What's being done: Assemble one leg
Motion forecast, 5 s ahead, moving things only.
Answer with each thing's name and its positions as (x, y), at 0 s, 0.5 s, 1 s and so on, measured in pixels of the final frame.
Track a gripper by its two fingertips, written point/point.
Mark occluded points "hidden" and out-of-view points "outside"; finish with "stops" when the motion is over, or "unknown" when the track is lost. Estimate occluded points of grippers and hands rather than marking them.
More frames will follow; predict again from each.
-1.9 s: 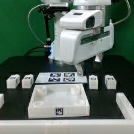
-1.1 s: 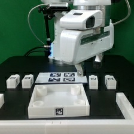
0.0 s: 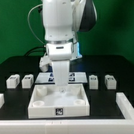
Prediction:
white square tabletop: (59, 100) (59, 100) (58, 100) (72, 103) (85, 106) (93, 107) (94, 107) stops
gripper: (64, 89)/(62, 81) (60, 92)/(60, 85) (60, 89)/(60, 88) (60, 89)/(60, 88) (82, 95)/(82, 94) (91, 96)/(91, 96) (91, 98)/(90, 94) (91, 101)/(90, 92) (92, 97)/(92, 88) (108, 80)/(117, 74) (107, 79)/(123, 75)

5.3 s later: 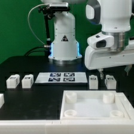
white table leg with markers: (111, 82) (111, 82) (111, 82) (111, 82) (111, 82) (112, 82) (107, 65) (108, 58) (107, 54) (107, 63) (108, 72)
gripper: (106, 78)/(124, 76) (104, 77)/(121, 75) (104, 78)/(122, 76) (104, 81)/(121, 81) (107, 81)/(119, 81) (109, 81)/(117, 81) (104, 67)/(112, 66) (105, 59)/(113, 58) (101, 51)/(111, 49) (102, 56)/(113, 55) (101, 62)/(114, 61)

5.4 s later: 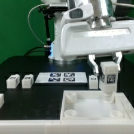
white table leg with markers: (108, 80) (113, 86) (118, 93) (119, 99) (118, 101) (118, 100) (118, 100) (118, 100) (118, 100) stops
gripper: (101, 73)/(113, 71) (108, 88)/(120, 86) (113, 88)/(124, 86) (111, 93)/(122, 91) (110, 96)/(121, 94) (105, 97)/(126, 93) (103, 97)/(127, 93) (103, 92)/(128, 87) (106, 98)/(130, 91) (109, 98)/(129, 93) (113, 96)/(126, 97)

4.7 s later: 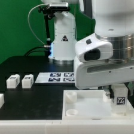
white table leg with markers: (119, 100) (119, 101) (119, 102) (120, 102) (120, 102) (120, 102) (118, 102) (119, 102) (120, 102) stops
gripper: (113, 97)/(126, 95) (114, 96)/(126, 98) (121, 97)/(126, 102) (113, 96)/(131, 103) (109, 98)/outside (108, 100)/(132, 96) (112, 98)/(125, 99) (115, 97)/(120, 101) (112, 95)/(125, 102) (109, 96)/outside (109, 101)/outside

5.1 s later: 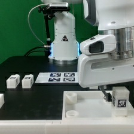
white table leg with markers: (120, 102) (120, 103) (120, 103) (119, 103) (119, 103) (119, 103) (117, 103) (118, 103) (117, 103) (119, 102) (120, 102)
gripper: (111, 100)/outside (112, 99)/(125, 99) (115, 98)/(123, 102) (111, 97)/(129, 103) (107, 99)/outside (104, 102)/(130, 97) (112, 100)/(123, 98) (111, 100)/(124, 99) (111, 100)/(124, 99) (117, 97)/(123, 101) (119, 96)/(121, 101)

